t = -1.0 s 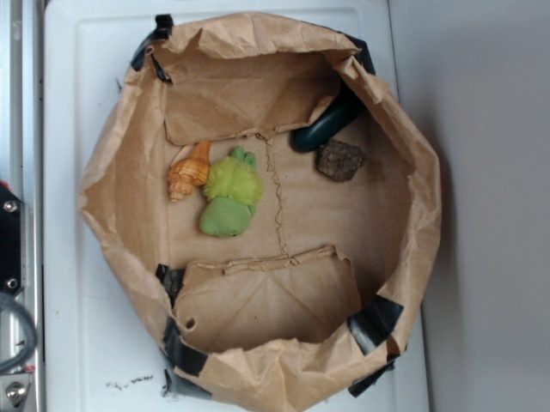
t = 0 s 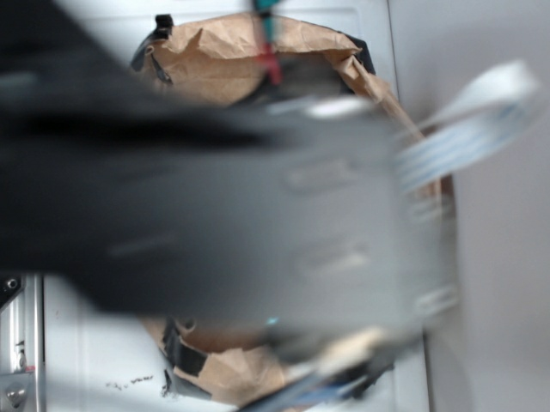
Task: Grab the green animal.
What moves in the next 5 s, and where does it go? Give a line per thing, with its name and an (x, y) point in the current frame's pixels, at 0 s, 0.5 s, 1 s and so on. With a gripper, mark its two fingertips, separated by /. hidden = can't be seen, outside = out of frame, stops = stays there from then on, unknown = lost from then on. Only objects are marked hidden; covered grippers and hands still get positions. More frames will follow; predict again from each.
green plush animal: hidden hidden (230, 193) (233, 192) (247, 184) (244, 185) (241, 191) hidden hidden hidden (230, 195)
black robot gripper: (258, 330)/(258, 172) (299, 297)/(304, 143) (258, 245)/(262, 146) (243, 223)/(252, 147) (277, 214)/(285, 142) (262, 197)/(268, 153) (253, 194)/(259, 162) (223, 215)/(230, 170) (196, 238)/(205, 172) (207, 235)/(215, 161) (225, 219)/(234, 150)

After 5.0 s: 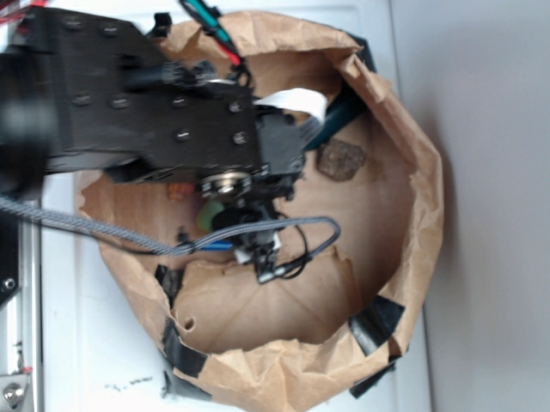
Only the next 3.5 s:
green plush animal: (230, 195) (230, 195) (227, 202) (226, 208) (233, 214) (241, 219) (241, 226) (239, 232)
black robot gripper: (225, 219)/(234, 150) (234, 202)/(238, 139) (231, 218)/(236, 156) (229, 225)/(236, 163) (245, 222)/(245, 168) (266, 216)/(257, 173) (265, 219)/(254, 178) (260, 223)/(247, 182)

